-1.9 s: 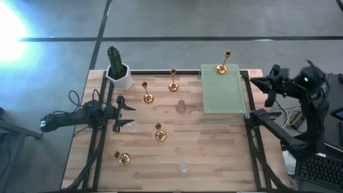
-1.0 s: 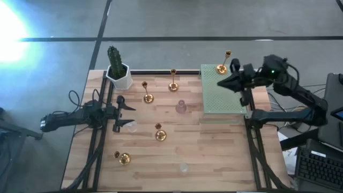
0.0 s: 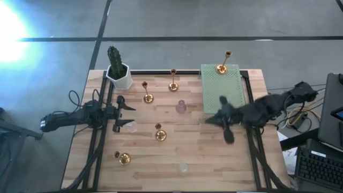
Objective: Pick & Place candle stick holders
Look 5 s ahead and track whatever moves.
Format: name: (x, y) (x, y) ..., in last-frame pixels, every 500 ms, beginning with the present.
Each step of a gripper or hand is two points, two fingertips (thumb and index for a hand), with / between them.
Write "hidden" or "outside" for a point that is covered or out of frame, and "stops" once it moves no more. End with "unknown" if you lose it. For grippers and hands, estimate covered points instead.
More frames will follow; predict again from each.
robot's right gripper: (205, 123)/(205, 123) (195, 143)/(195, 143) (192, 151)/(192, 151) (194, 161)/(194, 161) (185, 166)/(187, 164) (183, 170)/(187, 164) (182, 168)/(186, 163) (185, 168)/(188, 163) (184, 168)/(187, 164) (183, 167)/(183, 167) (193, 155)/(193, 155)

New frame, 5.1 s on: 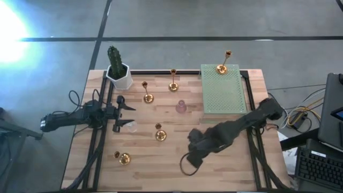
clear glass candle holder: hidden hidden hidden (217, 86) (220, 82) (224, 79) (225, 77) (223, 79) stops
robot's right gripper: (197, 150)/(197, 150) (210, 121)/(210, 121) (217, 96)/(218, 96) (222, 85)/(222, 85) (227, 77)/(227, 77) (226, 74)/(227, 74) (226, 74)/(227, 74) (226, 76)/(227, 75) (226, 76)/(227, 76) (224, 75)/(228, 73) (226, 69)/(231, 68)

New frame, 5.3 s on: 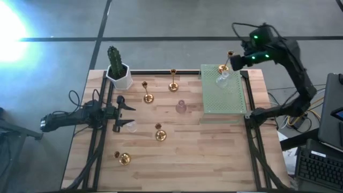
robot's right gripper: (231, 64)/(235, 63) (218, 79)/(220, 76) (201, 109)/(202, 107) (188, 118)/(189, 115) (183, 107)/(185, 103) (179, 109)/(182, 104) (181, 108)/(182, 102) (182, 108)/(182, 103) (181, 109)/(182, 104) (180, 109)/(181, 105) (182, 105)/(182, 105)

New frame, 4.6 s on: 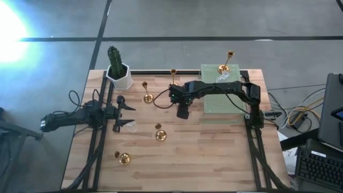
robot's right gripper: (181, 108)/(181, 105) (183, 105)/(183, 105) (183, 97)/(183, 97) (188, 93)/(188, 92) (198, 90)/(198, 89) (218, 92)/(218, 92) (225, 91)/(226, 91) (225, 90)/(225, 90) (224, 89)/(225, 88) stops

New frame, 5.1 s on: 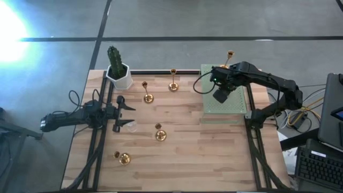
robot's left gripper: (136, 111)/(135, 121) (136, 111)/(135, 121) (136, 111)/(135, 121) (136, 111)/(135, 121) (136, 111)/(135, 121) (136, 111)/(135, 121) (133, 110)/(133, 119) (128, 110)/(130, 115) (118, 109)/(121, 114) (120, 119)/(123, 125) (121, 122)/(125, 129)
robot's right gripper: (224, 89)/(227, 86) (221, 90)/(227, 83) (215, 86)/(222, 80) (200, 101)/(204, 94) (196, 119)/(198, 114) (203, 131)/(203, 130) (209, 135)/(209, 135) stops

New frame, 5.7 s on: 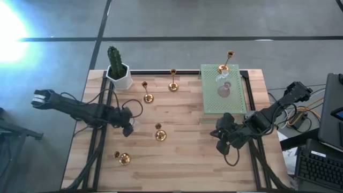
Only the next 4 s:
clear glass candle holder: (135, 125) (139, 123) (139, 120) (140, 116) (144, 115) (155, 116) (169, 117) (179, 116) (189, 115)
hand on the left: outside outside outside (23, 125)/(27, 122) (20, 96)/(19, 100) (38, 47)/(37, 51) (56, 3)/(56, 7) outside outside
hand on the right: outside outside outside (41, 146)/(48, 150) (72, 66)/(75, 70) outside outside outside outside
robot's left gripper: (130, 122)/(133, 127) (138, 119)/(141, 124) (141, 117)/(144, 122) (144, 114)/(145, 118) (149, 115)/(149, 119) (151, 106)/(151, 111) (175, 116)/(174, 122) (192, 112)/(192, 118) (197, 111)/(198, 117)
robot's right gripper: (211, 134)/(211, 134) (210, 134)/(210, 134) (210, 134)/(210, 134) (209, 134)/(209, 134) (209, 134)/(209, 134) (209, 134)/(209, 134) (209, 129)/(209, 129) (212, 123)/(212, 123) (206, 114)/(206, 114)

